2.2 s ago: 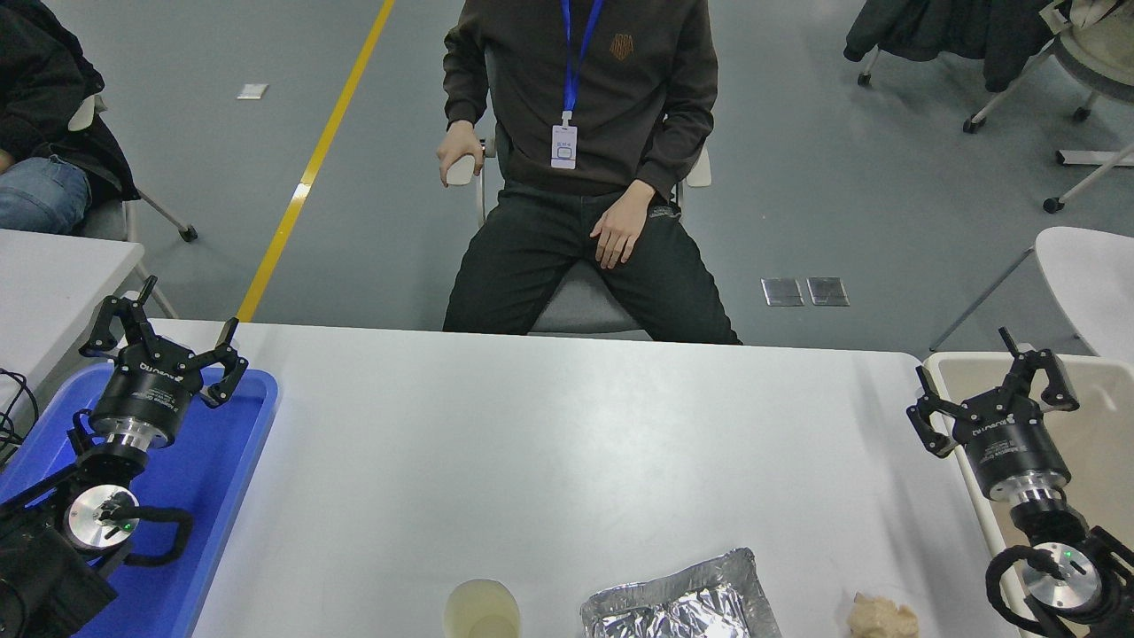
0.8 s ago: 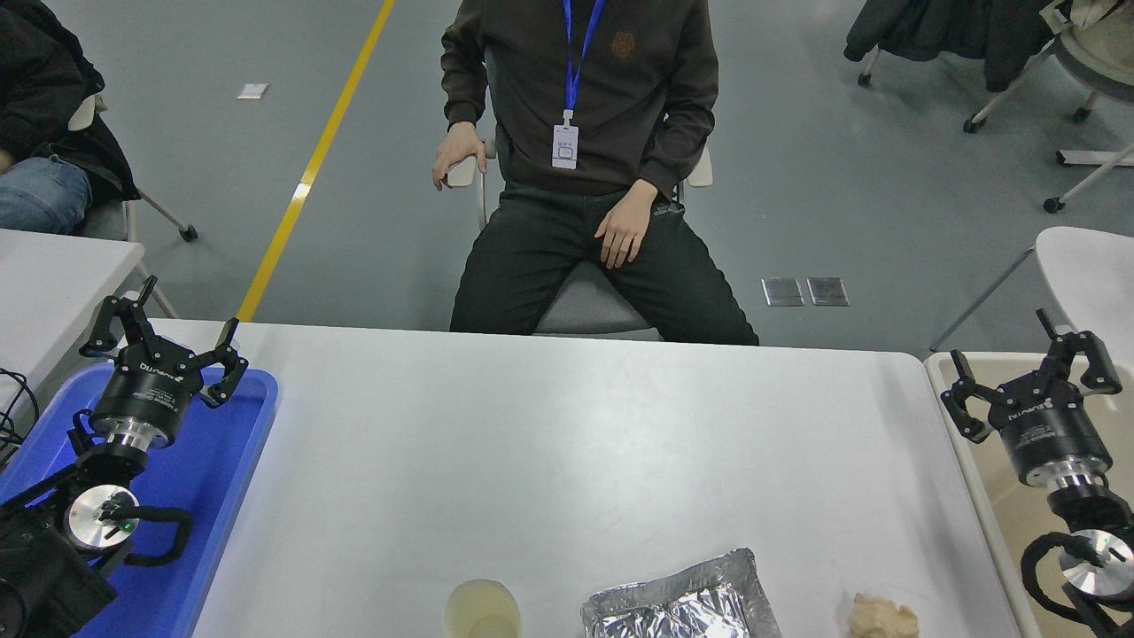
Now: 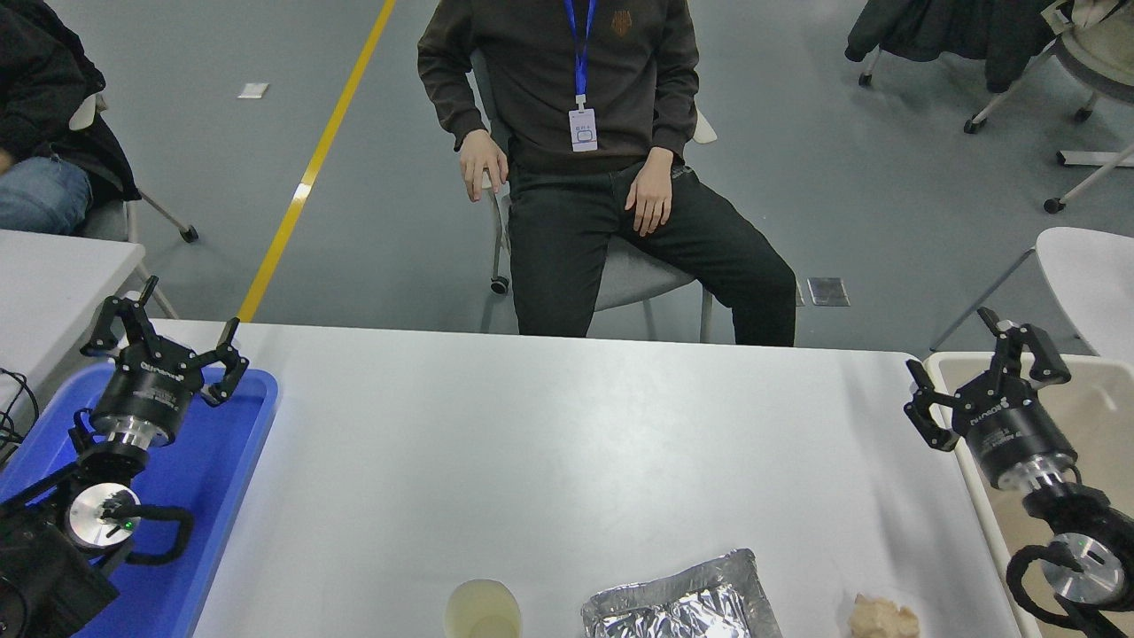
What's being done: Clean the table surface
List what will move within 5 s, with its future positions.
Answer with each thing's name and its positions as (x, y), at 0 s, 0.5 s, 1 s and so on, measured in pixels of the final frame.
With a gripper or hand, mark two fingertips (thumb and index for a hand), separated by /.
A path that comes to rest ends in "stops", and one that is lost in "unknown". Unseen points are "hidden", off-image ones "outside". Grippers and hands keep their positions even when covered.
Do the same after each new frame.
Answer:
right gripper: (911, 363)/(982, 310) (845, 366)/(882, 298) (773, 403)/(767, 343) (684, 413)/(665, 383) (598, 469)/(588, 455) (562, 567)/(549, 547) (529, 594)/(517, 574) (509, 605)/(496, 586) (487, 633)/(475, 614) (472, 626)/(462, 608) (482, 616)/(473, 597)
left hand: (505, 177)/(496, 191) (510, 181)/(493, 191) (508, 183)/(492, 193) (497, 179)/(482, 190) (482, 175)/(470, 185) stops
right hand: (627, 207)/(636, 230) (636, 186)/(645, 208) (632, 192)/(641, 213) (618, 202)/(626, 224) (600, 211)/(607, 234) (590, 171)/(593, 192) (615, 70)/(618, 77) (651, 6)/(659, 2) (642, 7)/(651, 2) stops

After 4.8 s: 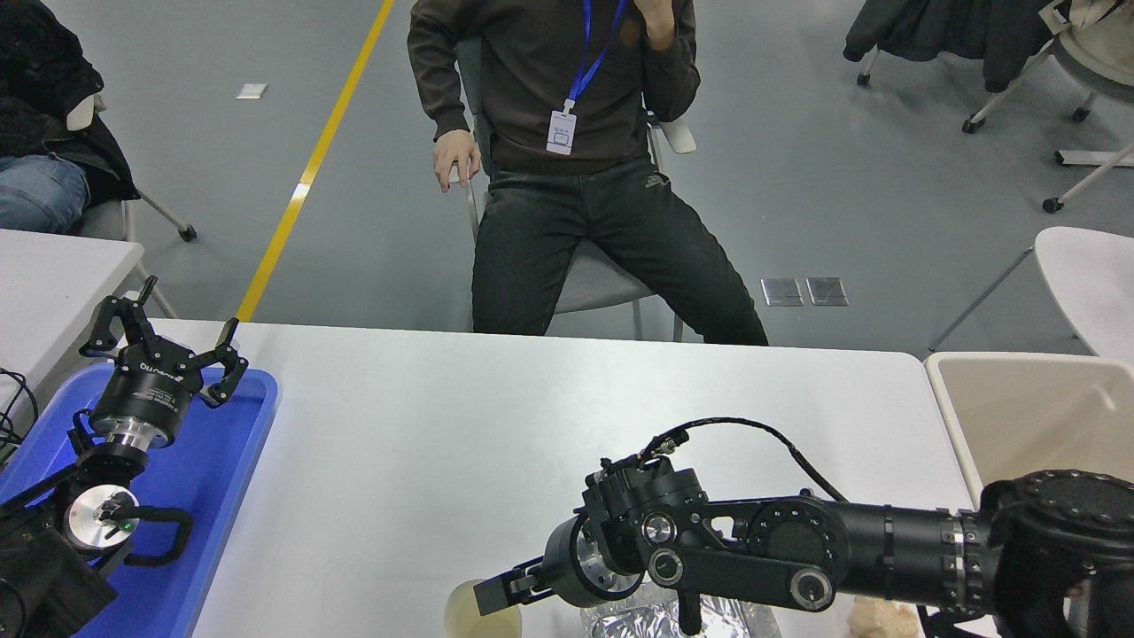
white paper cup: (482, 617) (482, 617) (479, 619) (464, 629) (482, 615) (540, 520) (609, 422) (699, 344) (784, 297) (857, 281) (929, 281)
right gripper: (484, 610)/(475, 590) (478, 627)/(470, 608) (486, 632)/(480, 617) (482, 636)/(477, 627) (507, 613)/(501, 601) (572, 510)/(565, 503) (643, 411)/(636, 407) (736, 337)/(729, 333) (822, 293)/(815, 291) (898, 279)/(891, 277) (973, 282)/(965, 281)

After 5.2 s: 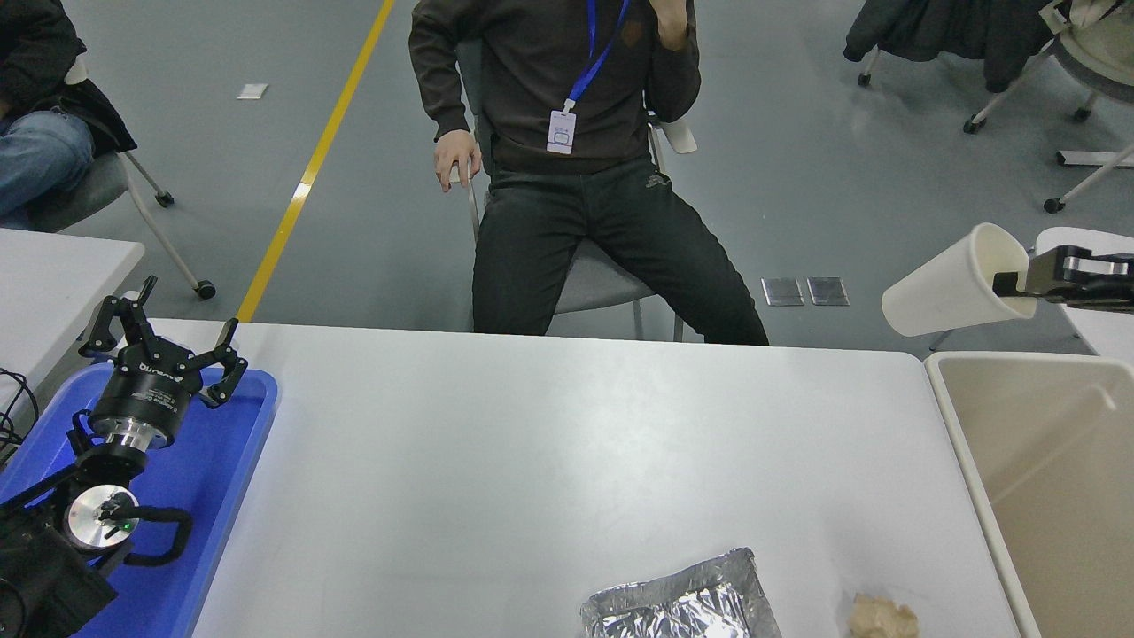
white paper cup: (959, 282) (1032, 303) (1095, 360) (1118, 403) (1124, 433) (1127, 452) (1130, 468) hidden hidden hidden hidden
right gripper: (1003, 285)/(994, 284) (1078, 313)/(1069, 310) outside outside outside outside outside outside outside outside outside
left hand: (478, 174)/(466, 183) (484, 172)/(473, 184) (508, 174)/(499, 184) (517, 175)/(512, 186) (497, 168)/(489, 179) (479, 161)/(468, 173) (491, 156)/(478, 157) (566, 169)/(567, 158) (636, 182)/(651, 183) (617, 181)/(628, 194) (544, 137)/(535, 134)
right hand: (654, 5)/(663, 2) (654, 5)/(663, 2) (675, 4)/(683, 0) (677, 4)/(685, 0) (655, 4)/(665, 0) (638, 4)/(648, 0) (640, 4)/(651, 0) (670, 4)/(679, 0) (696, 3)/(705, 0) (688, 3)/(699, 0) (675, 4)/(685, 0)

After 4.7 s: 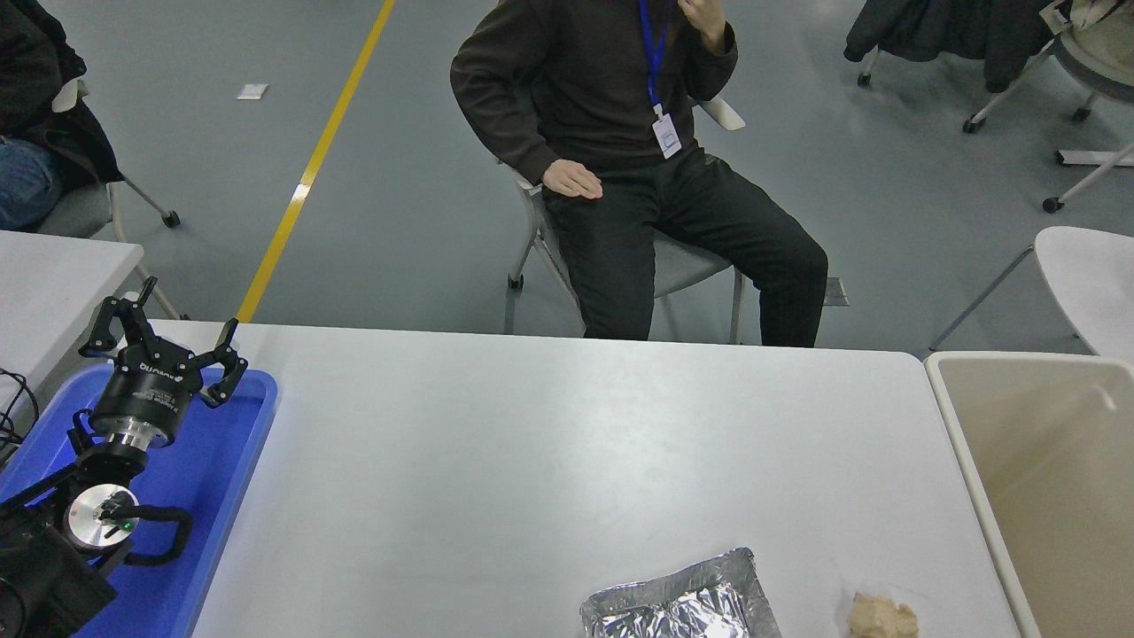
right gripper: outside outside outside (1028, 331)/(1109, 276) (964, 326)/(1051, 282) (926, 335)/(1007, 289) (900, 327)/(967, 269) (865, 311)/(922, 241) (795, 379)/(802, 319) (768, 460)/(760, 439) (758, 556)/(751, 548)
left hand: (594, 179)/(601, 193) (510, 109)/(490, 93) (490, 141)/(471, 141) (482, 148)/(473, 154) stops
right hand: (680, 4)/(691, 0) (671, 4)/(681, 0) (641, 4)/(650, 0) (630, 6)/(640, 0) stops

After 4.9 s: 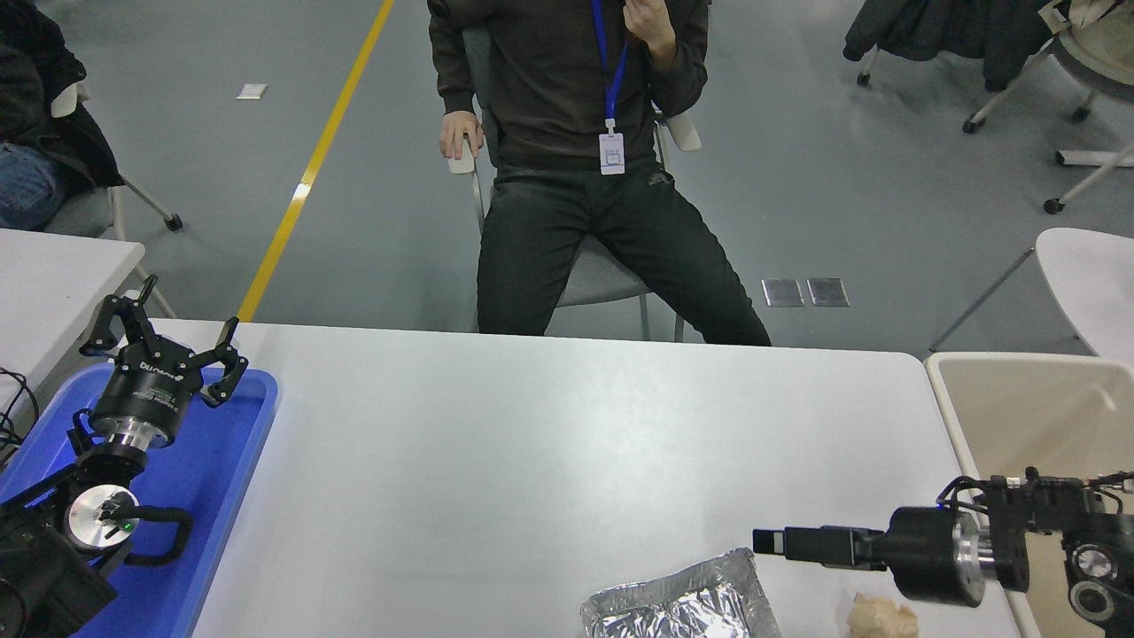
silver foil pouch: (684, 624) (684, 624) (684, 624) (684, 624) (684, 624) (677, 618) (693, 594) (727, 584) (739, 502) (809, 407) (900, 310)
right gripper: (760, 546)/(753, 539) (748, 599)/(741, 588) (739, 631)/(733, 619) (732, 636)/(725, 625) (730, 636)/(723, 630) (743, 632)/(736, 625) (766, 601)/(757, 595) (799, 598)/(792, 593) (817, 516)/(808, 512) (885, 437)/(876, 434) (973, 359)/(964, 355)

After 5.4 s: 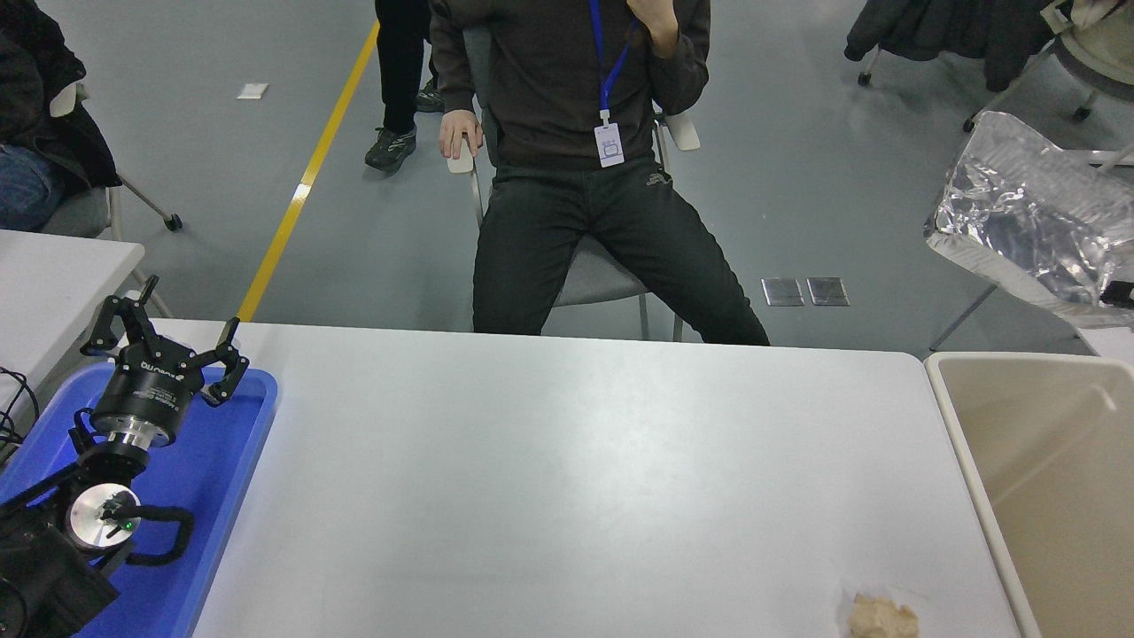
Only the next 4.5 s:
silver foil pouch: (1045, 222) (1119, 222) hidden hidden (1127, 457) (1117, 474) (1099, 503) (1088, 503) hidden hidden
right gripper: (1111, 296)/(1102, 292) outside outside outside outside outside outside (1122, 586)/(1119, 559) (1118, 582)/(1115, 543) (1118, 542)/(1127, 525)

